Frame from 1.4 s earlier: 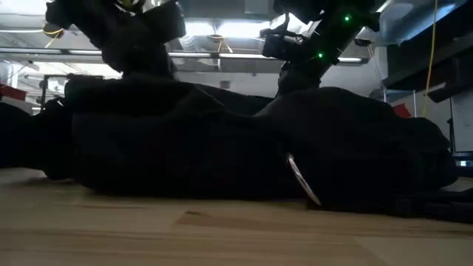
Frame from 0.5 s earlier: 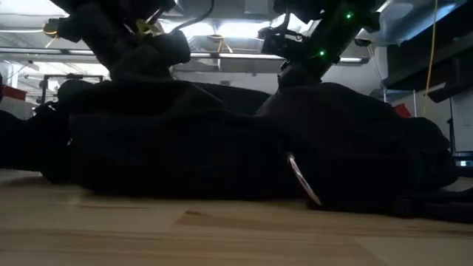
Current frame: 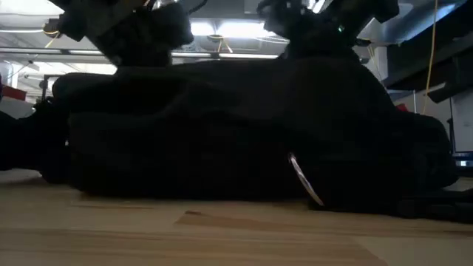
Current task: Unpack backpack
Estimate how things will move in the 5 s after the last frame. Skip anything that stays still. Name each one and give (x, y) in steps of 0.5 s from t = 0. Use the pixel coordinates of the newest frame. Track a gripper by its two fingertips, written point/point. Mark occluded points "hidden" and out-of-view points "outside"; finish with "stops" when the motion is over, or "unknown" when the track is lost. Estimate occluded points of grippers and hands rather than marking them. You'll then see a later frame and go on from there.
black backpack: (249, 133) (255, 129) (260, 125) (266, 121) (267, 121) (268, 121) (265, 128) (260, 133) (254, 138) (249, 143) (243, 143)
left gripper: (160, 101)/(169, 97) (166, 95)/(174, 91) (172, 89)/(180, 85) (179, 83)/(186, 79) (192, 90)/(200, 86) (206, 97)/(213, 93) (206, 114)/(213, 110) (206, 121)/(214, 117) (207, 124)/(215, 120) (208, 128)/(216, 123) (210, 129)/(217, 124)
right gripper: (299, 85)/(308, 88) (309, 79)/(318, 82) (319, 73)/(328, 76) (329, 66)/(338, 69) (334, 68)/(343, 71) (339, 70)/(348, 73) (337, 94)/(346, 97) (330, 110)/(340, 113) (323, 122)/(333, 125) (316, 134)/(326, 137) (306, 138)/(316, 141)

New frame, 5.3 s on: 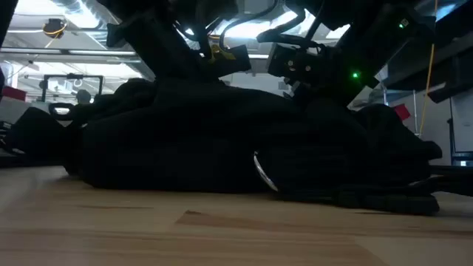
black backpack: (240, 142) (237, 137) (233, 133) (230, 130) (228, 129) (228, 137) (229, 143) (232, 144) (234, 146) stops
white mesh pouch with orange zipper: hidden hidden hidden hidden (253, 83) (255, 60) (275, 59) (305, 83) (335, 107) (352, 118) (352, 118)
pink scalloped plastic ring: hidden hidden hidden hidden (223, 58) (230, 39) (244, 43) (260, 70) (276, 96) (290, 110) (290, 110)
tan cylinder: hidden hidden hidden hidden hidden (261, 73) (275, 91) (299, 120) (323, 149) (345, 163) (345, 163)
long dark flat item: hidden hidden hidden hidden hidden (294, 80) (312, 97) (342, 125) (372, 153) (395, 166) (395, 166)
small blue-gray packet: hidden hidden hidden hidden hidden (205, 41) (215, 59) (231, 89) (246, 119) (257, 134) (257, 134)
left gripper: (211, 129)/(218, 124) (206, 95)/(212, 90) (201, 64)/(207, 58) (201, 65)/(207, 59) (179, 113)/(199, 108) (165, 158)/(196, 153) (175, 144)/(202, 137) (191, 105)/(208, 97) (206, 66)/(214, 57) (217, 33)/(222, 25) (230, 64)/(242, 41)
right gripper: (299, 139)/(310, 142) (292, 121)/(305, 124) (284, 103)/(297, 106) (255, 89)/(266, 93) (243, 59)/(252, 59) (257, 17)/(264, 16) (280, 16)/(285, 15) (303, 43)/(305, 39) (326, 70)/(325, 64) (345, 78)/(342, 71) (345, 78)/(342, 71)

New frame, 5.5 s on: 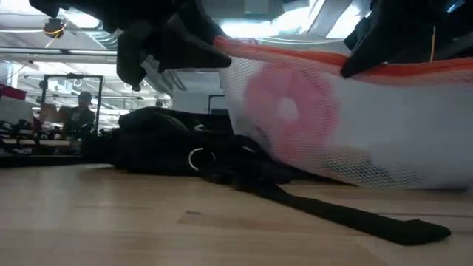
white mesh pouch with orange zipper: (352, 118) (352, 118) (351, 116) (351, 116) (351, 116) (351, 117) (349, 118) (341, 120) (331, 122) (320, 123) (299, 122)
pink scalloped plastic ring: (290, 110) (290, 110) (290, 110) (291, 112) (292, 113) (293, 115) (295, 120) (290, 120) (283, 120) (275, 120) (261, 111)
tan cylinder: (345, 163) (345, 163) (349, 163) (351, 163) (353, 164) (353, 164) (351, 165) (339, 163) (326, 161) (312, 159) (294, 151)
long dark flat item: (395, 166) (395, 166) (395, 169) (395, 170) (395, 171) (393, 172) (388, 173) (373, 171) (356, 169) (338, 167) (320, 159)
left gripper: (231, 65)/(231, 44) (228, 60)/(231, 52) (227, 58)/(229, 50) (227, 58)/(229, 50) (227, 58)/(229, 50) (227, 58)/(229, 51) (226, 60)/(228, 52) (225, 64)/(228, 56) (224, 67)/(227, 60) stops
right gripper: (345, 78)/(342, 71) (347, 80)/(343, 73) (336, 64)/(332, 57) (309, 59)/(304, 52) (282, 54)/(276, 47) (263, 54)/(257, 47) (257, 61)/(251, 55) (264, 61)/(258, 54) (275, 59)/(269, 52) (285, 55)/(279, 49) (295, 57)/(290, 50)

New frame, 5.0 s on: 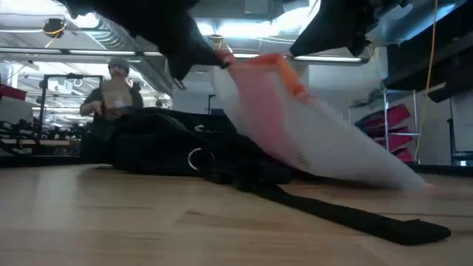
white mesh pouch with orange zipper: (299, 122) (301, 115) (293, 105) (284, 95) (278, 87) (283, 87) (291, 86) (295, 86) (298, 86) (301, 88) (304, 89)
pink scalloped plastic ring: (261, 111) (265, 104) (263, 93) (262, 82) (261, 73) (263, 70) (267, 67) (269, 67) (270, 70) (270, 75) (270, 80)
tan cylinder: (294, 151) (293, 145) (284, 137) (275, 130) (267, 123) (269, 123) (273, 123) (275, 124) (277, 126) (279, 130) (282, 133)
long dark flat item: (320, 159) (319, 154) (309, 148) (299, 143) (290, 138) (295, 138) (303, 137) (308, 137) (312, 136) (317, 135) (323, 134)
left gripper: (224, 68)/(228, 63) (228, 53)/(231, 48) (241, 36)/(243, 31) (253, 18)/(256, 14) (263, 2)/(265, 0) (249, 0)/(251, 0) (238, 0)/(241, 0) (236, 1)/(238, 0) (235, 3)/(237, 0) stops
right gripper: (295, 57)/(290, 50) (258, 24)/(254, 13) (260, 27)/(258, 15) (263, 30)/(263, 16) (264, 32)/(266, 16) (262, 21)/(262, 8) (257, 13)/(256, 5) (252, 11)/(251, 4) (251, 16)/(251, 8) (251, 25)/(251, 18) (252, 34)/(252, 28)

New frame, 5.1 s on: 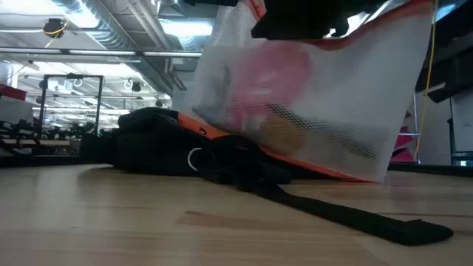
white mesh pouch with orange zipper: (305, 89) (305, 89) (308, 88) (270, 74) (243, 73) (218, 75) (210, 88) (205, 95) (202, 93) (195, 93) (180, 111)
pink scalloped plastic ring: (271, 81) (271, 79) (271, 77) (245, 56) (220, 55) (199, 59) (189, 80) (183, 84) (180, 84) (184, 95) (161, 118)
tan cylinder: (282, 134) (282, 134) (281, 133) (242, 112) (221, 107) (202, 106) (203, 126) (200, 130) (196, 130) (188, 135) (184, 153)
long dark flat item: (324, 134) (324, 134) (323, 135) (279, 124) (255, 113) (236, 107) (239, 123) (238, 126) (236, 126) (227, 128) (214, 143)
small blue-gray packet: (220, 90) (220, 90) (222, 90) (203, 72) (180, 72) (160, 75) (152, 100) (147, 106) (145, 106) hidden hidden
left gripper: (236, 6)/(238, 0) (235, 6)/(237, 0) (230, 9)/(233, 2) outside outside (161, 7)/(164, 1) (148, 32)/(152, 27) (141, 42)/(145, 38) (136, 42)/(140, 38) (145, 40)/(148, 35) (138, 71)/(143, 65)
right gripper: (252, 36)/(252, 30) (256, 34)/(256, 27) (266, 21)/(265, 15) (285, 16)/(281, 10) (308, 35)/(305, 30) (332, 56)/(329, 51) (336, 61)/(333, 56) (344, 69)/(341, 64) (339, 55)/(335, 49) (331, 38)/(322, 28) (327, 33)/(316, 17)

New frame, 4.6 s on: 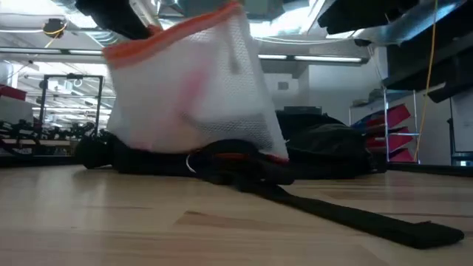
white mesh pouch with orange zipper: (193, 93) (179, 112) (177, 118) (181, 119) (187, 120) (181, 126) (164, 133) (161, 133) (163, 134) (161, 140) (179, 144)
pink scalloped plastic ring: (185, 98) (159, 122) (149, 136) (150, 138) (155, 142) (148, 145) (127, 153) (113, 158) (104, 161) (102, 163) (76, 191)
tan cylinder: (186, 136) (185, 154) (190, 158) (191, 158) (196, 160) (194, 160) (182, 161) (176, 162) (174, 162) (173, 163) (171, 164)
long dark flat item: (225, 129) (216, 145) (221, 151) (222, 152) (227, 153) (235, 153) (237, 155) (237, 158) (236, 157) (236, 159) (229, 163)
small blue-gray packet: hidden hidden hidden hidden hidden (114, 133) (76, 133) (72, 134) (75, 133) hidden (120, 151)
left gripper: (147, 39)/(151, 34) (143, 68)/(147, 62) (162, 55)/(167, 50) (166, 55)/(172, 48) (173, 62)/(177, 55) (173, 62)/(178, 55) (148, 68)/(155, 63) (104, 75)/(120, 74) (84, 71)/(115, 73) (109, 137)/(120, 133) (48, 170)/(92, 166)
right gripper: (329, 34)/(319, 23) (327, 33)/(316, 17) outside outside (172, 91)/(194, 83) (190, 96)/(211, 97) (195, 112)/(215, 116) (179, 107)/(208, 117) (183, 112)/(209, 116) (195, 121)/(218, 123) (199, 115)/(224, 123)

